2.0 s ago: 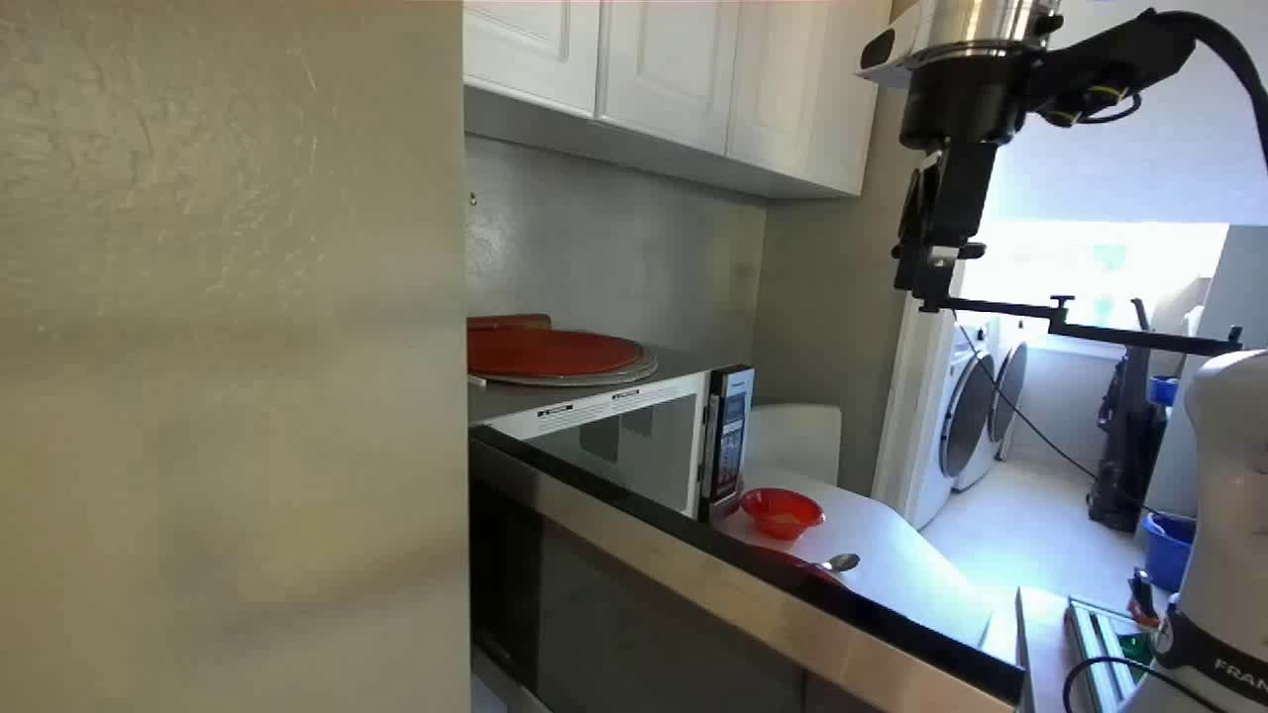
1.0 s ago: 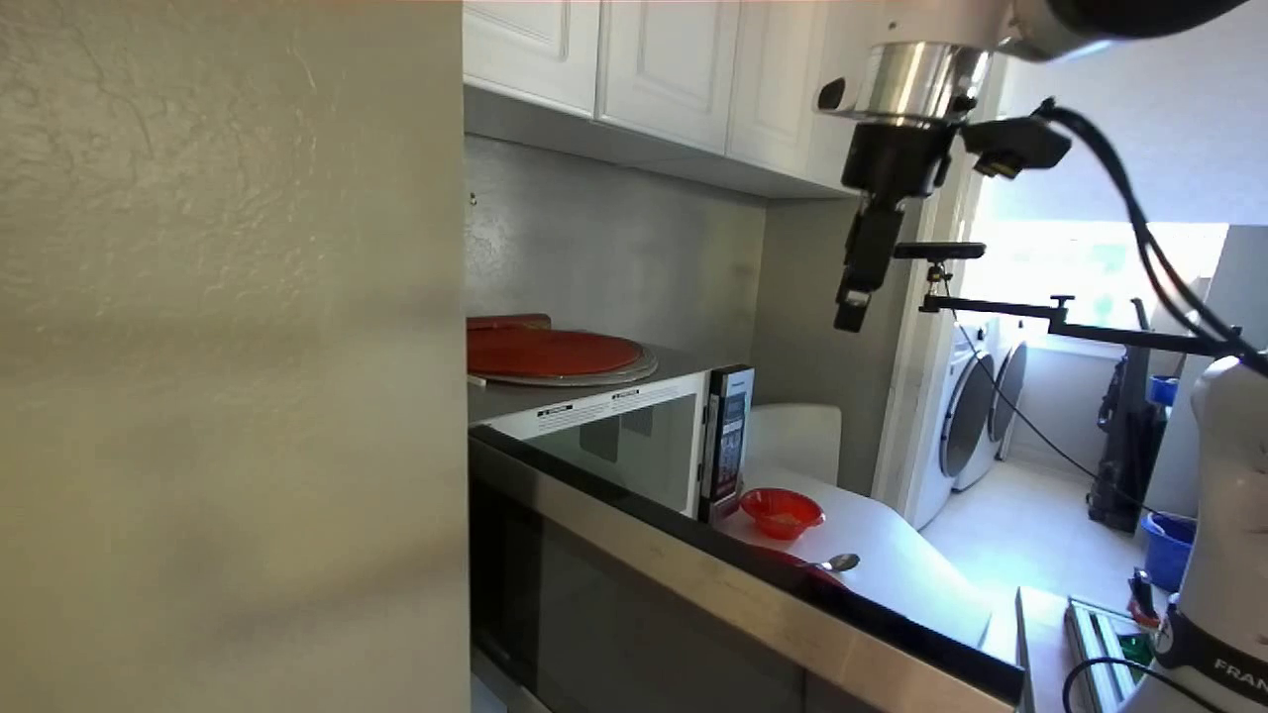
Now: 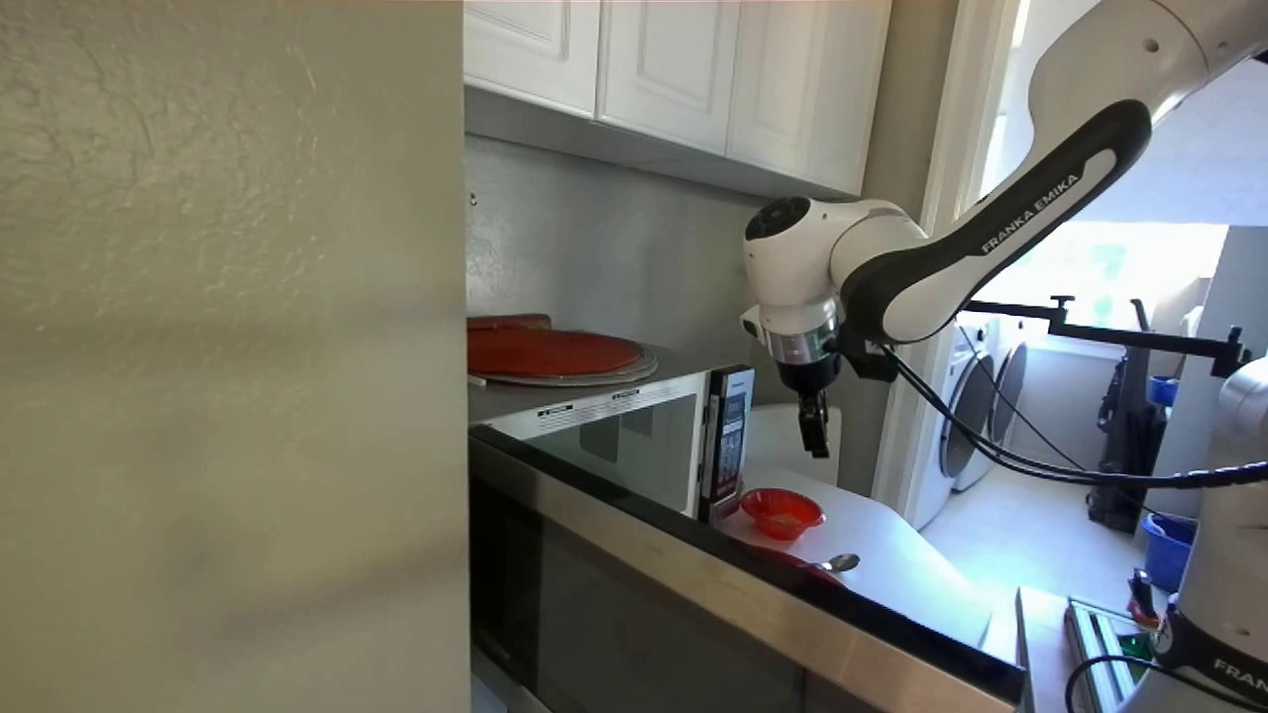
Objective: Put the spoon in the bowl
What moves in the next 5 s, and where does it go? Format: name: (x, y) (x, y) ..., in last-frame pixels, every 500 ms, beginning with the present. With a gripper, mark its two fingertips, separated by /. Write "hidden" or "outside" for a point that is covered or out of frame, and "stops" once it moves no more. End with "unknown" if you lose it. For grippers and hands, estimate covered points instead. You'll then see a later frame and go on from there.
gripper: (820, 405)/(819, 451) (820, 408)/(820, 453) (810, 437)/(810, 475) (806, 463)/(815, 501) (822, 494)/(842, 530) (820, 496)/(842, 532) (804, 514)/(830, 544) (792, 530)/(813, 560) (790, 551)/(808, 582) (786, 553)/(803, 585) (784, 561)/(799, 586)

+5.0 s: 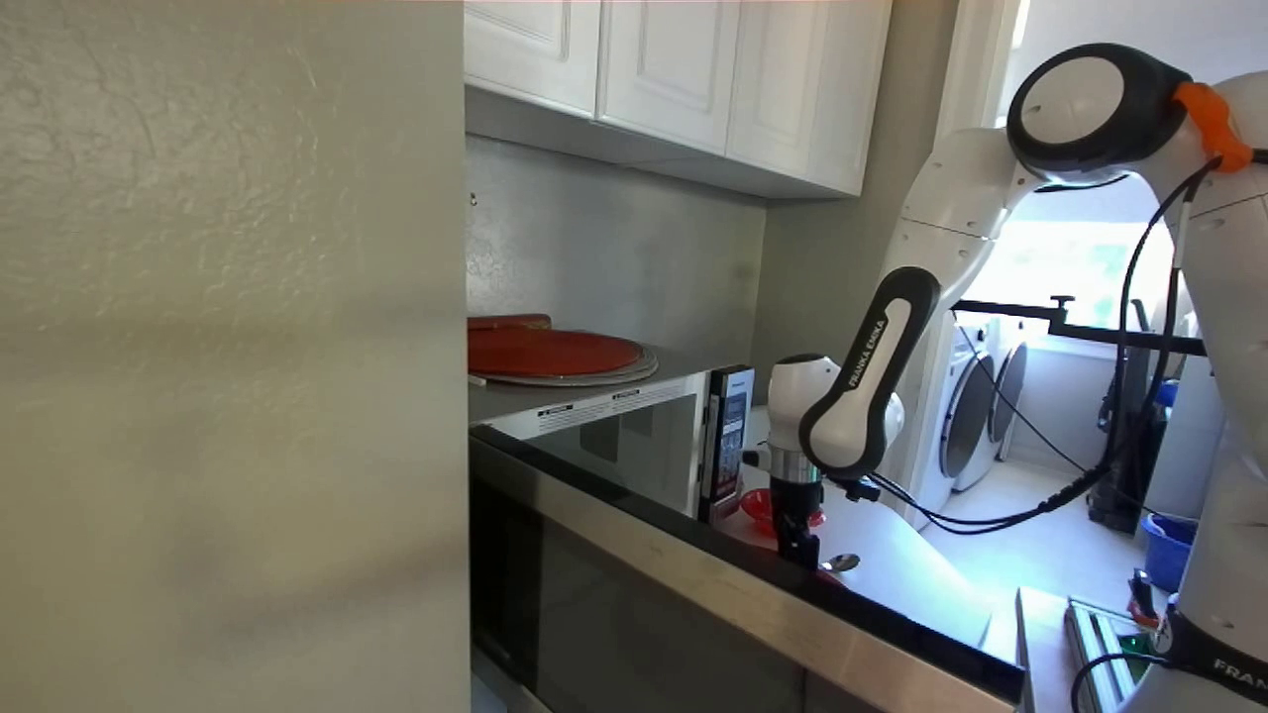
gripper: (784, 561)/(799, 586) (782, 561)/(793, 584) (780, 561)/(789, 580) (779, 564)/(782, 571) (779, 565)/(781, 570) (766, 560)/(769, 566) (765, 541)/(770, 545) (782, 526)/(797, 538) (783, 524)/(811, 549) (798, 551)/(814, 571) (804, 566)/(807, 570)

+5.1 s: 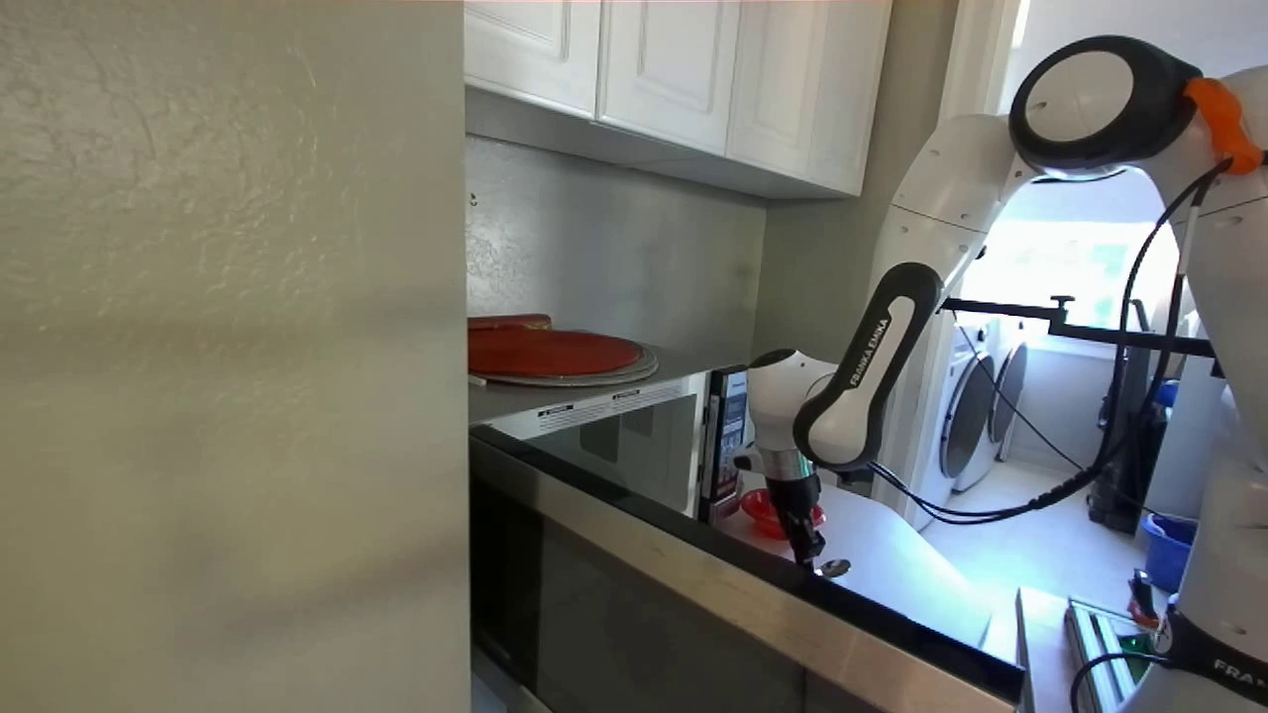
metal spoon: (812, 574) (812, 574) (809, 573) (786, 558) (778, 520) (778, 510) (780, 511) (782, 515) (784, 515) (796, 511) (810, 507)
gripper: (804, 566)/(806, 568) (801, 566)/(807, 573) (802, 568)/(804, 570) (778, 554)/(781, 556) (774, 515)/(778, 516) (777, 506)/(781, 507) (777, 508)/(781, 510) (780, 513)/(784, 514) (782, 513)/(786, 514) (794, 508)/(797, 510) (831, 498)/(834, 500)

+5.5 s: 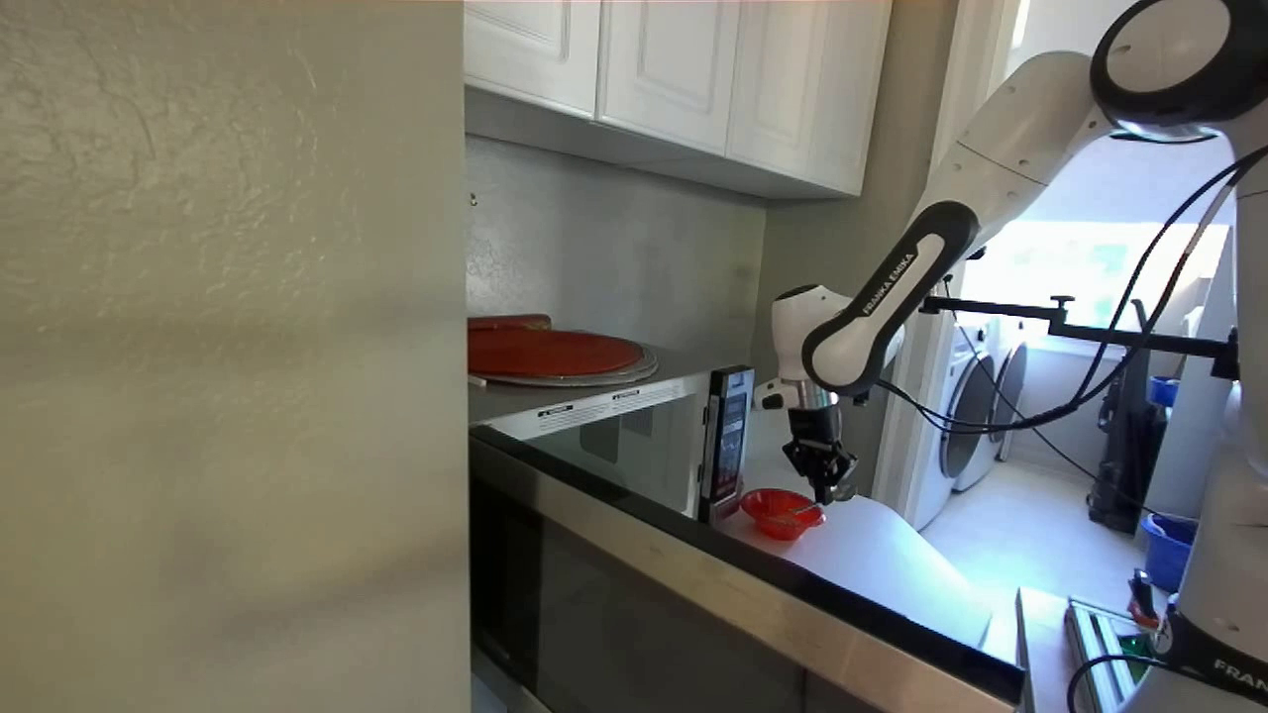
metal spoon: (824, 503) (821, 489) (816, 476) (800, 469) (793, 466) (785, 467) (776, 469) (769, 484) (766, 501) stops
gripper: (823, 498)/(827, 499) (818, 485)/(821, 487) (817, 475)/(818, 476) (803, 469)/(802, 470) (792, 463)/(790, 464) (786, 463)/(784, 464) (767, 463)/(765, 464) (766, 476)/(764, 477) (760, 488)/(753, 493) (766, 468)/(750, 478) (807, 428)/(791, 439)

